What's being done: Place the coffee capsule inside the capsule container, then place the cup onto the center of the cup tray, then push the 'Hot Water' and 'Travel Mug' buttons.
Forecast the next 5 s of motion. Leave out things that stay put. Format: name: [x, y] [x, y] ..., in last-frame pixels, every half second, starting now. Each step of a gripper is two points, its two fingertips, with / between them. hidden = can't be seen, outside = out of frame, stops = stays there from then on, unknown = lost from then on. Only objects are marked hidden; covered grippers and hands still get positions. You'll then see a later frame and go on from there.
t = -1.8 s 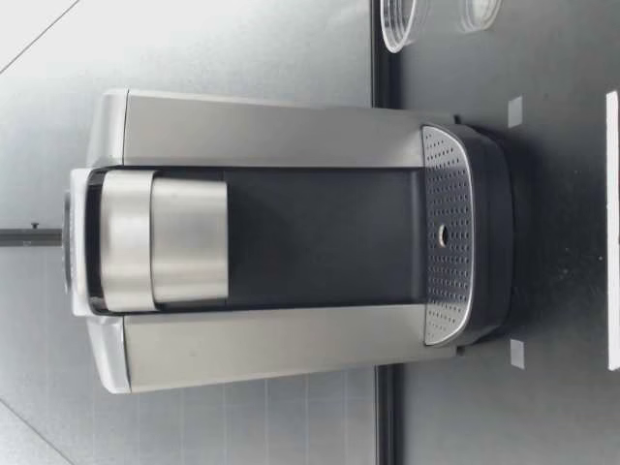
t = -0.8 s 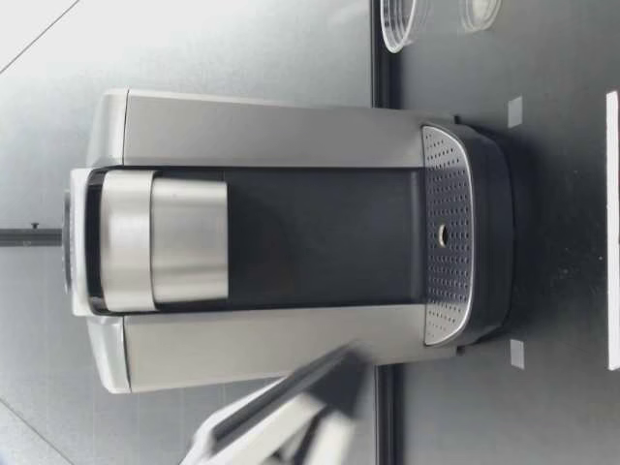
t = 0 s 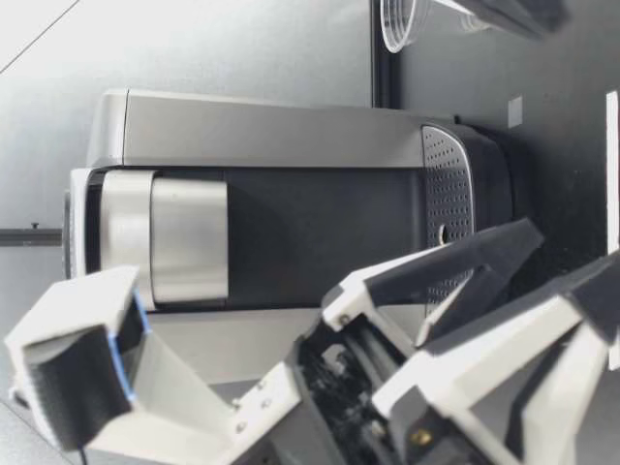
white coffee capsule: hidden hidden hidden hidden hidden [613, 168] [582, 209] [559, 242] [553, 252] stops
silver coffee machine lid: [111, 241] [111, 241] [111, 241] [111, 241] [111, 241] [111, 241] [111, 241] [111, 241] [111, 241] [102, 241] [91, 241]
left gripper: [539, 36]/[564, 20] [589, 75]/[613, 63] [604, 81]/[617, 70] [617, 86]/[618, 76] [618, 87]/[618, 78] [556, 84]/[571, 78] [333, 118]/[338, 118] [185, 156]/[178, 158] [140, 178]/[133, 180] [91, 167]/[86, 169] [40, 147]/[38, 151]
right gripper: [536, 229]/[618, 257] [592, 200]/[618, 228] [608, 178]/[618, 209] [618, 155]/[618, 190] [618, 140]/[618, 176] [618, 153]/[618, 179] [565, 196]/[603, 222] [523, 226]/[585, 255] [515, 236]/[576, 264] stops

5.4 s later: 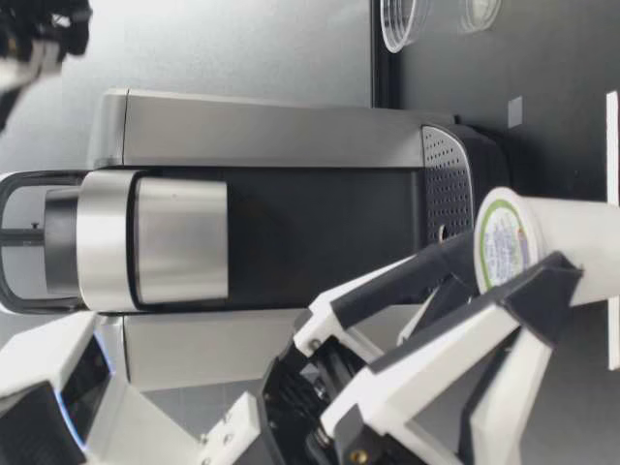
white coffee capsule: [550, 251] [550, 249] [549, 248] [529, 244] [494, 239] [365, 238] [91, 243] [24, 247] [42, 249] [67, 244] [93, 241]
silver coffee machine lid: [82, 241] [77, 241] [73, 241] [57, 241] [35, 241] [29, 241] stops
left gripper: [0, 132]/[0, 136] [1, 156]/[0, 159] [2, 180]/[0, 183] [6, 194]/[1, 197] [12, 192]/[3, 195] [8, 161]/[1, 164] [0, 100]/[0, 105] outside outside outside outside
right gripper: [511, 234]/[572, 263] [509, 233]/[570, 261] [508, 231]/[569, 260] [485, 229]/[544, 256] [446, 226]/[501, 250] [320, 227]/[368, 250] [57, 233]/[92, 255] [0, 239]/[29, 253] [21, 239]/[56, 252] [48, 234]/[89, 246] [48, 236]/[102, 244]

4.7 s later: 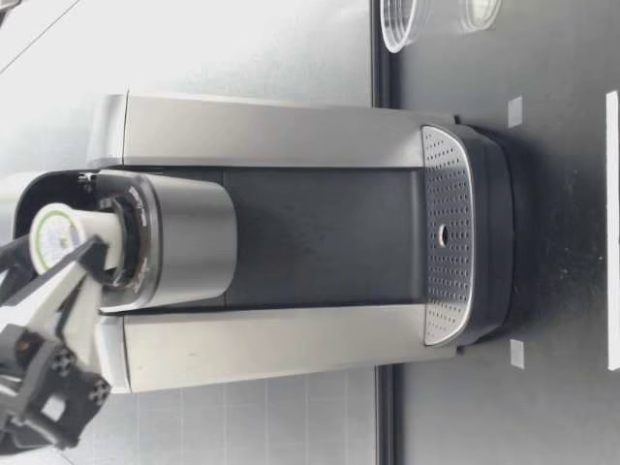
white coffee capsule: [77, 240] [105, 241] [105, 241] [105, 241] [105, 241] [106, 243] hidden hidden hidden hidden hidden
silver coffee machine lid: [29, 241] [29, 241] [29, 241] [29, 241] [29, 241] [36, 243] [64, 244] [92, 244] [109, 244] stops
left gripper: outside outside outside [30, 152]/[24, 156] [23, 186]/[15, 189] [12, 189]/[3, 192] [28, 194]/[20, 197] [45, 199]/[38, 202] [55, 201]/[48, 204] outside outside
right gripper: [56, 231]/[101, 241] [43, 240]/[104, 245] [74, 305]/[112, 310] [105, 370]/[121, 376] [137, 388]/[151, 395] [130, 390]/[144, 396] [123, 396]/[138, 402] [116, 402]/[132, 407] [126, 403]/[142, 411] [164, 400]/[178, 411] [186, 403]/[201, 415]

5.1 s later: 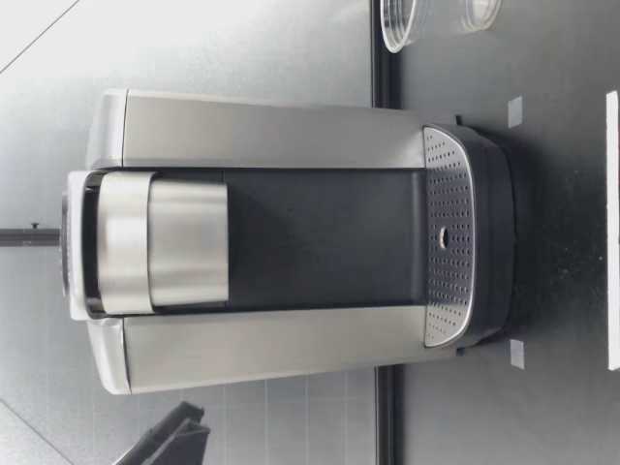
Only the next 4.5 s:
clear plastic cup: [436, 10] [436, 10] [436, 10] [437, 9] [406, 70] [368, 146] [380, 214] [386, 226] [396, 223] [396, 223]
left gripper: outside outside outside outside outside [349, 83]/[343, 90] [361, 155]/[355, 163] [364, 167]/[355, 178] [359, 152]/[337, 172] [347, 136]/[322, 158]
right gripper: [190, 404]/[205, 416] [198, 407]/[214, 420] [198, 407]/[215, 420] [202, 408]/[218, 423] [207, 411]/[224, 425] [212, 414]/[230, 426] [215, 417]/[232, 430] [215, 430]/[233, 443] [204, 437]/[221, 451] [203, 437]/[221, 451]

